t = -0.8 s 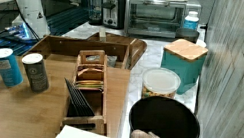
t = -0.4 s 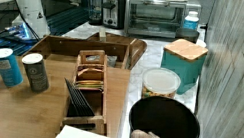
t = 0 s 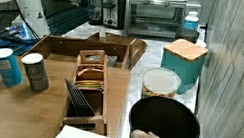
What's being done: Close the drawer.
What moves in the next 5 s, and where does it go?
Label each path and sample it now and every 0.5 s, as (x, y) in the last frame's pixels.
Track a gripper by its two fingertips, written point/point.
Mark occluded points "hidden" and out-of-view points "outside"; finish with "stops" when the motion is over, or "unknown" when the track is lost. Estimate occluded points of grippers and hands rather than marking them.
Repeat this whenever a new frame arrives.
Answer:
wooden drawer: (79, 57) (79, 57) (79, 57) (79, 57) (79, 57) (76, 61) (73, 66) (70, 70) hidden hidden hidden
black robot gripper: outside outside (125, 33)/(127, 32) (115, 37)/(117, 36) (98, 44)/(100, 43) (94, 47)/(96, 46) (91, 51)/(92, 49) (87, 54)/(88, 52) (79, 61)/(80, 59) (76, 62)/(78, 61) (77, 62)/(78, 60)

